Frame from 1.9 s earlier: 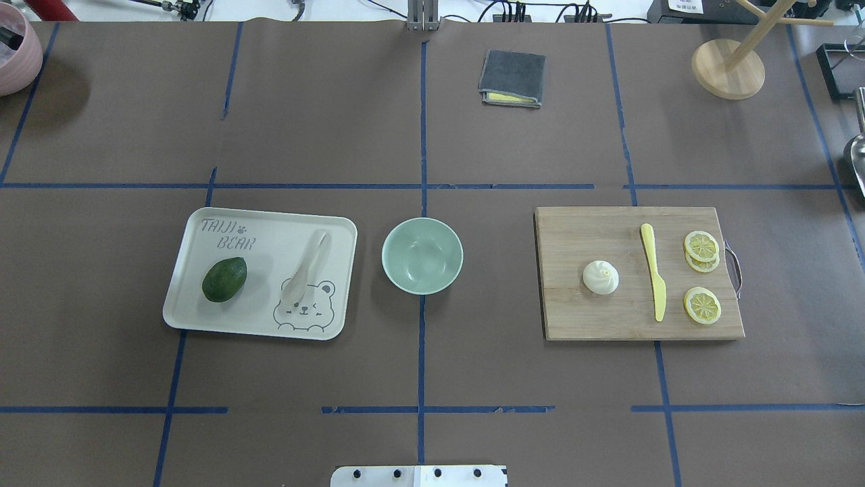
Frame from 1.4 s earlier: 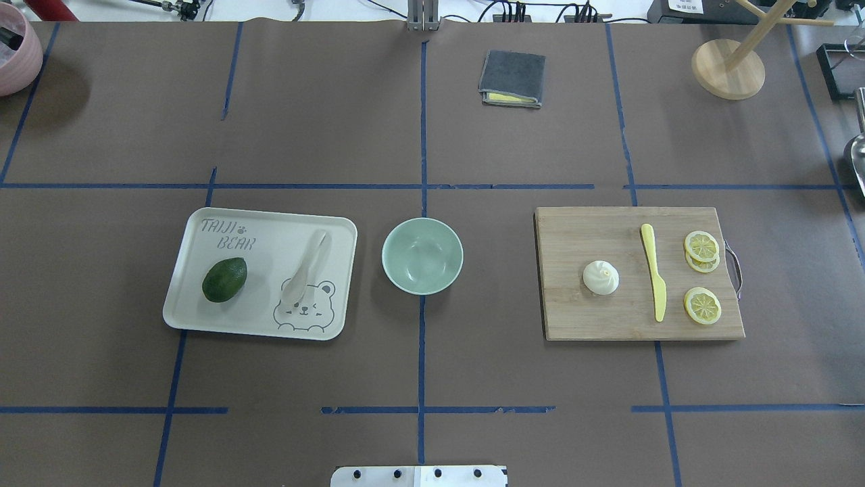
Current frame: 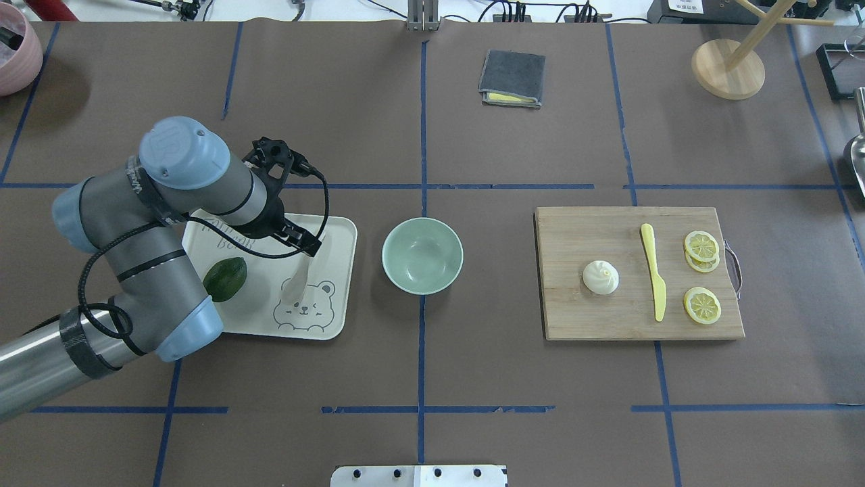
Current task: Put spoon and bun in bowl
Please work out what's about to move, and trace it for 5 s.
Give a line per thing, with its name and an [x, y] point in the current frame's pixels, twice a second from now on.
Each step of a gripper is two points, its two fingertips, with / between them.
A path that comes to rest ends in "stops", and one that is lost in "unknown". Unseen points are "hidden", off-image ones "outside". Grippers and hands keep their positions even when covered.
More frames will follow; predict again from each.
white ceramic spoon: [304, 271] [304, 271] [305, 266] [308, 254] [339, 245] [393, 240] [428, 239] [429, 244] stops
robot's left gripper: [271, 228]/[311, 250] [286, 245]/[322, 264] [294, 251]/[317, 264] [304, 257]/[309, 259] [334, 243]/[337, 244] [410, 216]/[413, 217] [432, 217]/[442, 219] [395, 210]/[432, 218] [304, 178]/[348, 195] [186, 150]/[227, 175] [135, 150]/[175, 177]
robot's right gripper: outside outside outside outside outside outside outside outside [810, 225]/[855, 224] [668, 228]/[713, 237] [587, 252]/[638, 261]

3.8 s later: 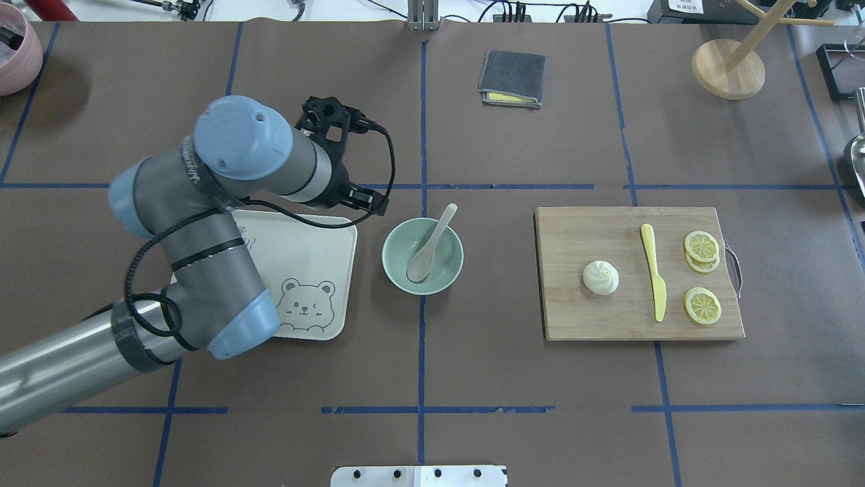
white steamed bun: [600, 277] [600, 277] [600, 277] [600, 277] [600, 277] [600, 277] [589, 266] [527, 246] [440, 234] [427, 271] [433, 266]
robot's left gripper: [335, 193]/[379, 207] [234, 160]/[277, 182] [140, 149]/[179, 176] [135, 149]/[175, 177] [136, 149]/[176, 176] [132, 150]/[173, 177] [130, 148]/[171, 176] stops
robot's right gripper: [863, 228]/outside [714, 222]/[758, 229] [601, 242]/[651, 253] [585, 264]/[636, 270] [585, 276]/[629, 281] [599, 281]/[607, 281] [597, 273]/[602, 274] [527, 245]/[531, 246] [434, 231]/[437, 232] [418, 236]/[432, 241] [419, 230]/[453, 244]

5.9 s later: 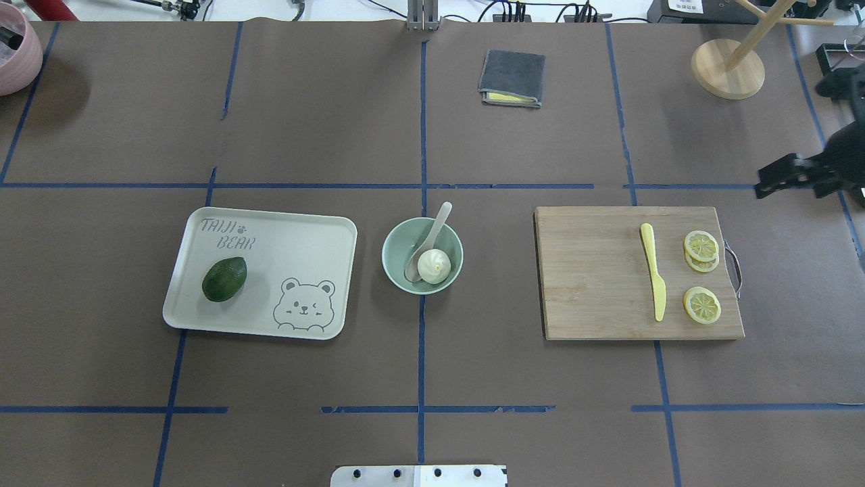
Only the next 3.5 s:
robot's right gripper: [756, 194]/[811, 193] outside outside outside outside outside outside outside

